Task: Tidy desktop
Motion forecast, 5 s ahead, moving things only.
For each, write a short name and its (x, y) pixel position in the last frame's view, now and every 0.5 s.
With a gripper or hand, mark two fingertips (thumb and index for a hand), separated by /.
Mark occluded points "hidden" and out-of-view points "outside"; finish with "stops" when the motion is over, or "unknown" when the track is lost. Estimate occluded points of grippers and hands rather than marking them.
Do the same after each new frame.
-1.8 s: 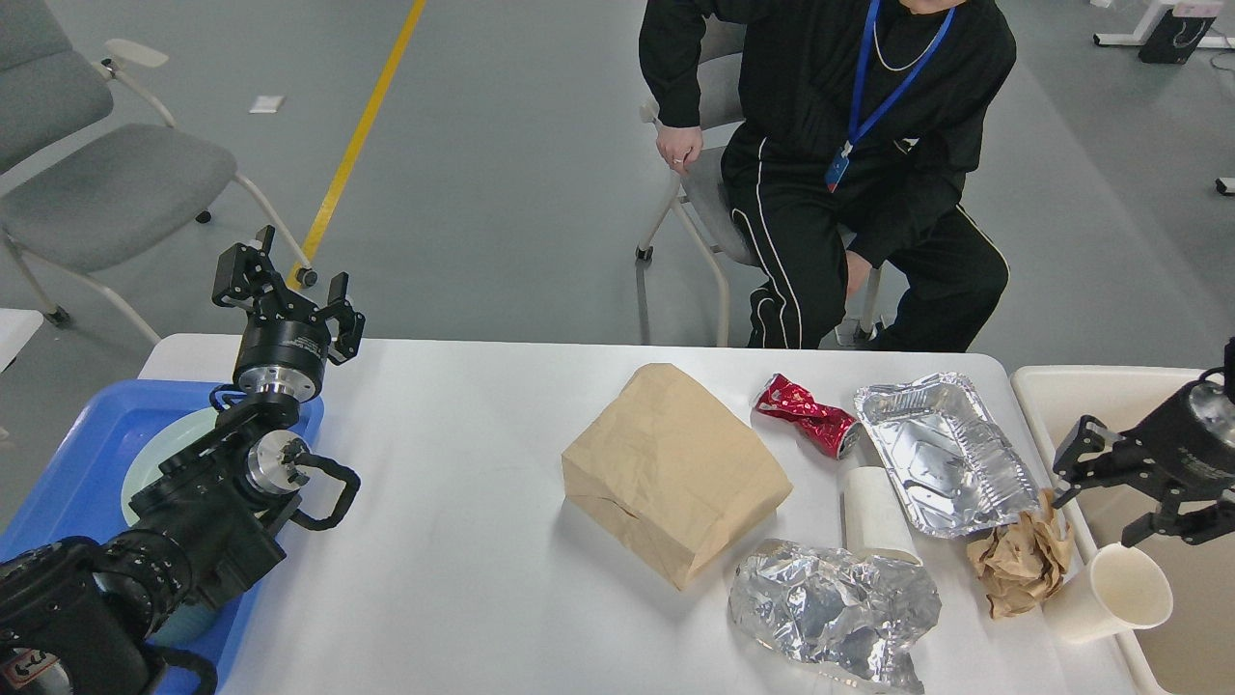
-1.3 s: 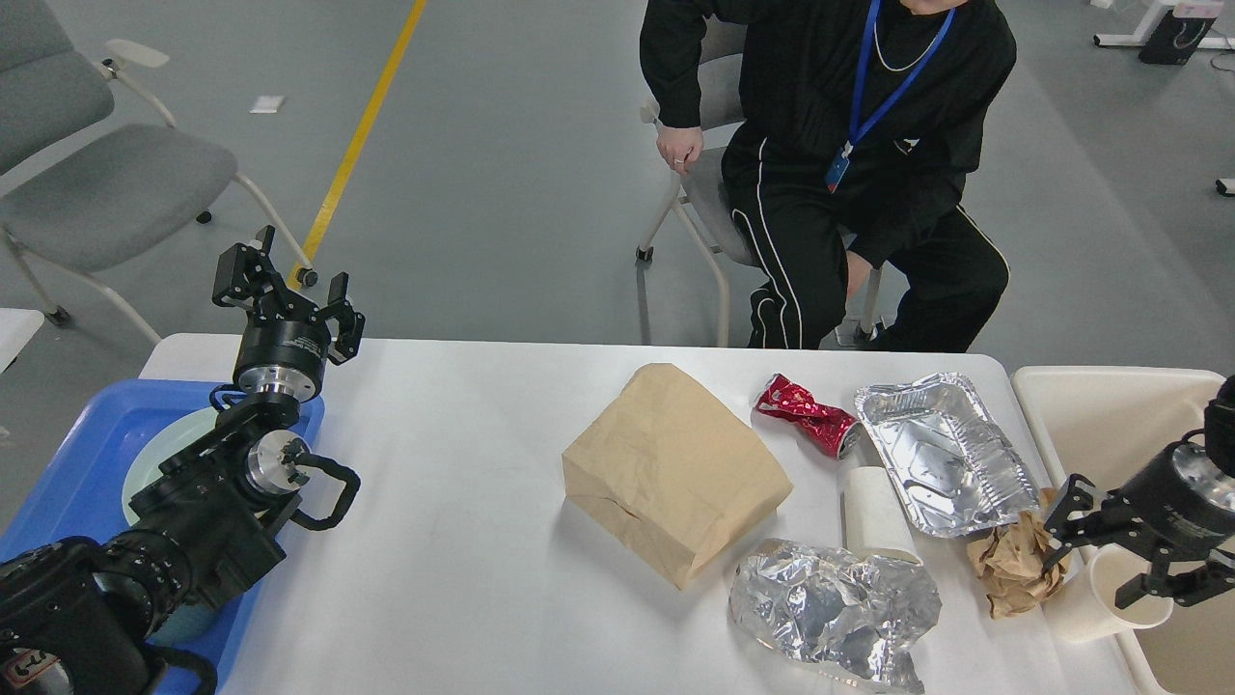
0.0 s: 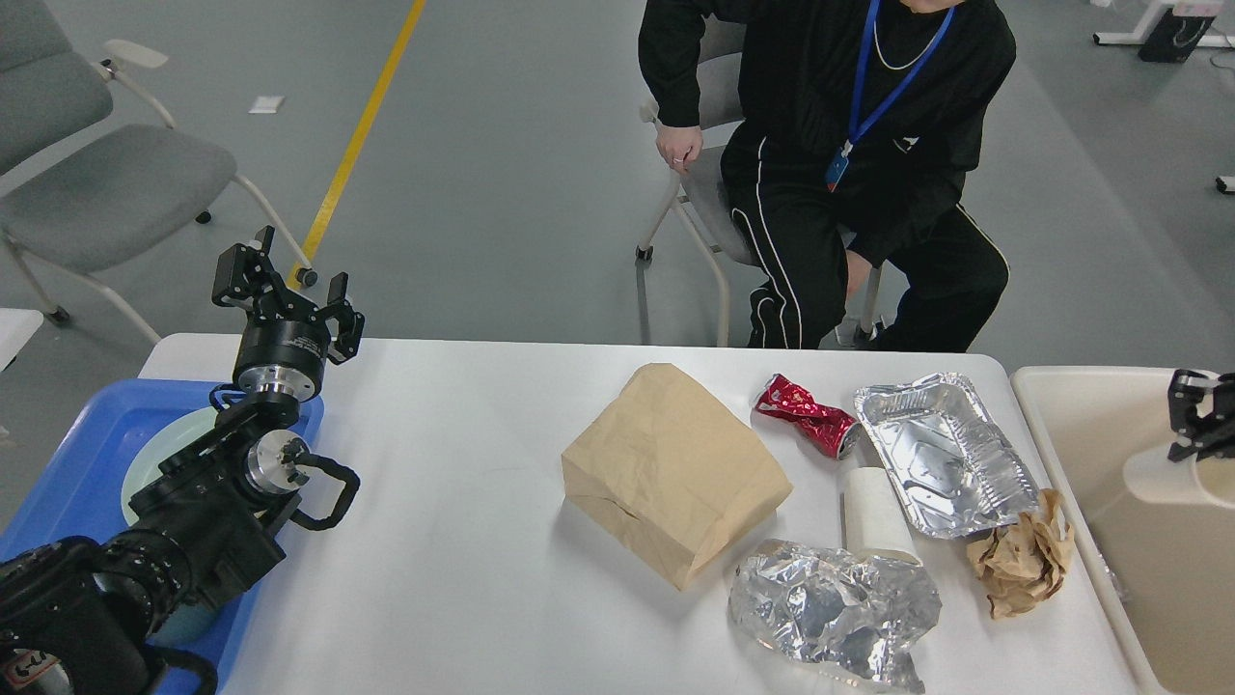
white paper cup: (1181, 477) (1171, 189) hidden (1231, 483) hidden hidden hidden hidden hidden hidden hidden
brown paper bag: (673, 473) (673, 473) (673, 473) (673, 473) (673, 473) (673, 473) (673, 473) (673, 473) (672, 473) (660, 472) (645, 475)
hand on the left: (697, 152)/(685, 170) (699, 152)/(687, 170) (697, 152)/(685, 170) (695, 151)/(683, 169) (700, 139)/(688, 157) (728, 100)/(715, 117) (758, 75)/(753, 92) (795, 76)/(797, 94) (817, 77)/(809, 93) (806, 78)/(797, 93) (798, 81)/(789, 95)
hand on the right: (847, 282)/(849, 301) (849, 282)/(851, 301) (847, 282)/(849, 301) (845, 278)/(847, 297) (844, 266)/(845, 283) (847, 239)/(845, 257) outside (816, 100)/(828, 114) outside outside outside
robot's right gripper: (1173, 475)/(1173, 475) (1172, 178)/(1172, 178) outside (1188, 443)/outside (1115, 384)/(1181, 436) (883, 247)/(957, 278) (775, 220)/(861, 252) (742, 425)/(807, 466) (723, 446)/(778, 493) (705, 453)/(756, 502) (718, 497)/(718, 497)

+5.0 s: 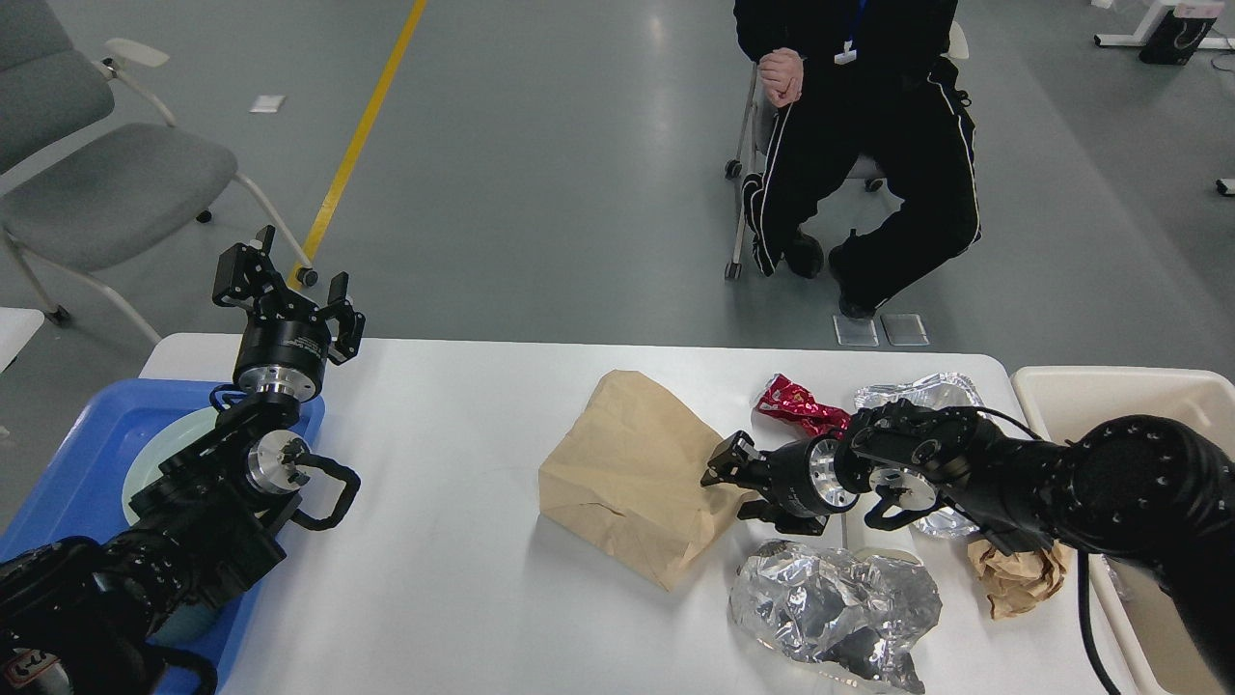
brown paper bag: (643, 477) (705, 360) (767, 244) (978, 251) (1144, 421) (1130, 530) (1117, 541) stops
robot's right gripper: (717, 498)/(717, 498) (712, 433)/(712, 433) (823, 224)/(823, 224) (1143, 235)/(1143, 235) outside (1203, 416)/outside (1011, 300)/(1091, 321) (882, 347)/(966, 336) (814, 371)/(906, 365) (821, 474)/(899, 477) (822, 509)/(895, 516)

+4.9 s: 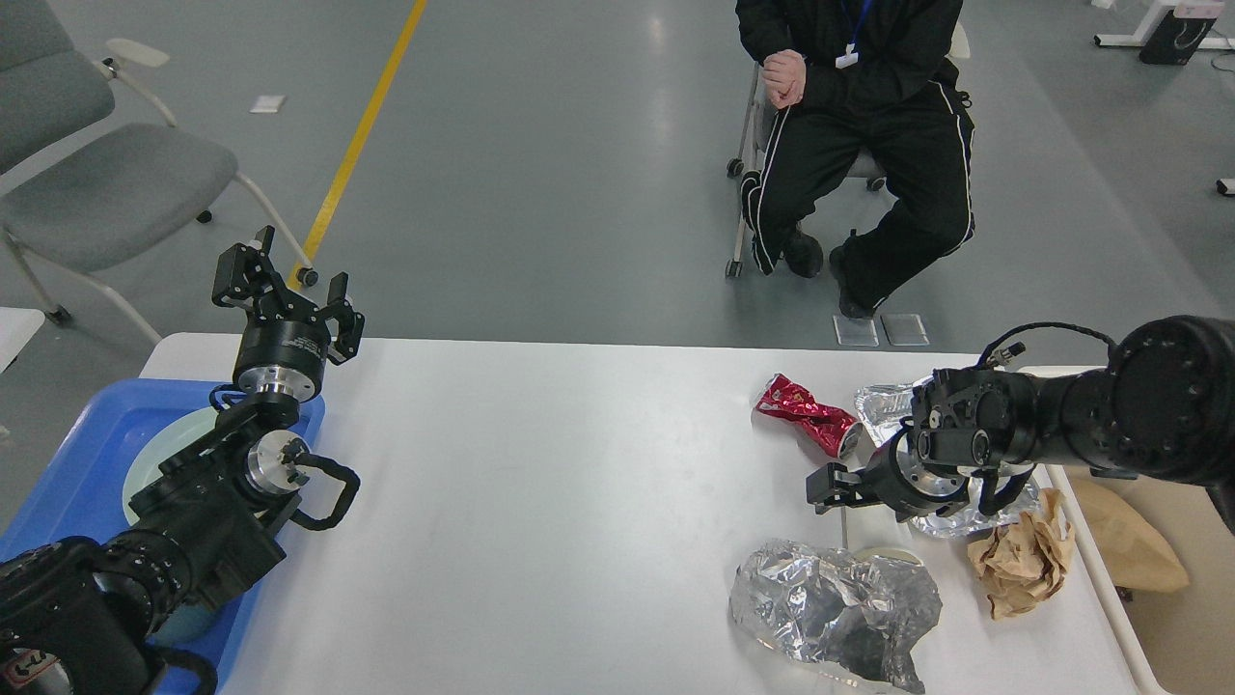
white paper cup: (878, 519) (874, 521) (865, 508) (899, 352) (973, 226) (1153, 366) (1119, 560) hidden hidden hidden hidden
robot's right gripper: (820, 509)/(894, 515) (851, 522)/(877, 525) (855, 505)/(855, 505) (888, 342)/(888, 342) (960, 179)/(960, 179) (1172, 385)/(1189, 396) (1128, 492)/(1202, 544) (1050, 366)/(1127, 400) (869, 297)/(955, 318) (865, 226)/(959, 249) (912, 386)/(990, 405)

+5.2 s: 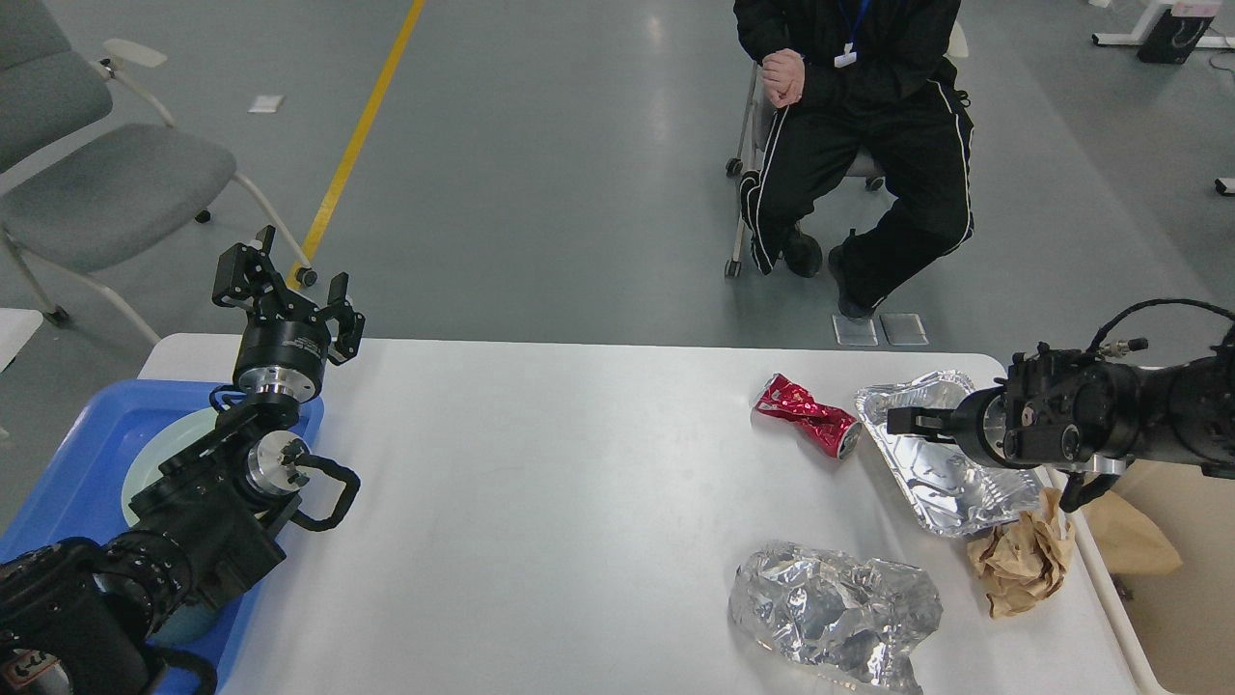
aluminium foil tray: (946, 454) (950, 453) (955, 449) (967, 446) (1001, 383) (1069, 209) (1158, 188) (1202, 360) (1175, 536) (1147, 623) (1158, 630)
crumpled brown paper: (1021, 560) (1021, 560) (1021, 560) (1018, 557) (1020, 555) (1010, 543) stops
robot's right gripper: (900, 427)/(977, 435) (885, 478)/(958, 481) (904, 492)/(944, 493) (922, 475)/(922, 475) (934, 418)/(934, 418) (1023, 217)/(1023, 217) (1068, 143)/(1068, 143) (1152, 390)/(1152, 390) (1102, 473)/(1181, 513) (1005, 314)/(1088, 330) (859, 320)/(952, 335)

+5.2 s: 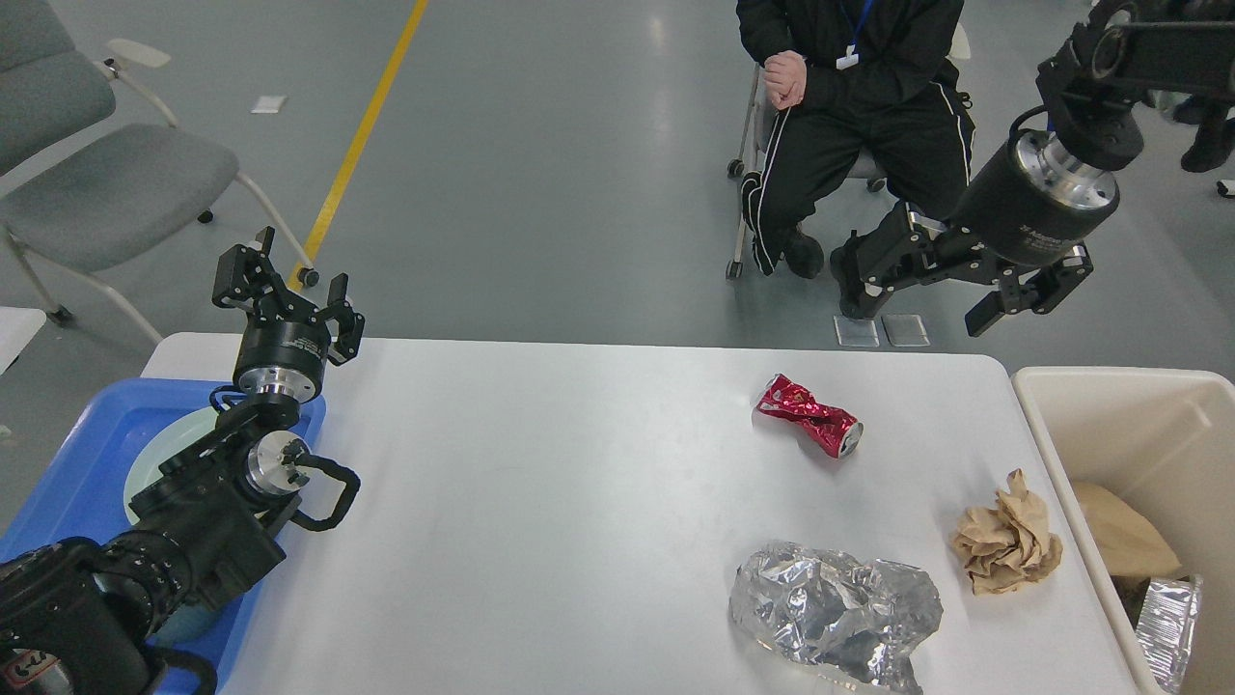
crumpled brown paper: (1005, 539) (1005, 539) (1003, 534) (994, 489) (982, 345) (971, 200) (1075, 269) (1138, 492) hidden hidden hidden
robot's right gripper: (866, 314)/(963, 328) (957, 456)/(1043, 481) (978, 510)/(1057, 543) (989, 518)/(997, 522) (978, 439)/(978, 439) (957, 172)/(957, 172) (1153, 293)/(1153, 293) (1123, 473)/(1200, 523) (1107, 415)/(1182, 460) (961, 268)/(1045, 298) (917, 299)/(1014, 330)

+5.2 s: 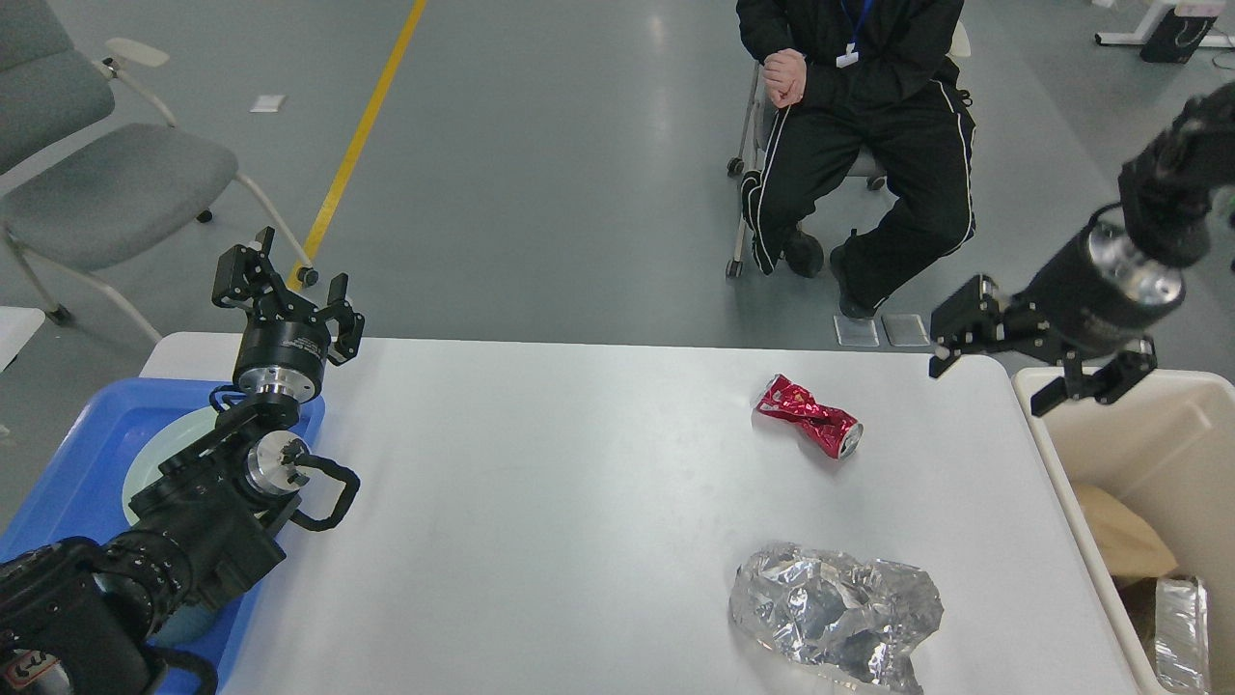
crumpled aluminium foil sheet: (836, 612) (836, 612) (835, 612) (834, 603) (843, 540) (922, 366) (1031, 182) (1153, 445) (1161, 568) (1154, 620) (1154, 620)
robot's right gripper: (935, 393)/(1029, 425) (912, 577)/(1000, 616) (875, 619)/(952, 655) (916, 635)/(916, 635) (917, 565)/(917, 565) (965, 317)/(965, 317) (1132, 227)/(1132, 227) outside (1211, 482)/outside (954, 260)/(1034, 267) (840, 282)/(915, 241)

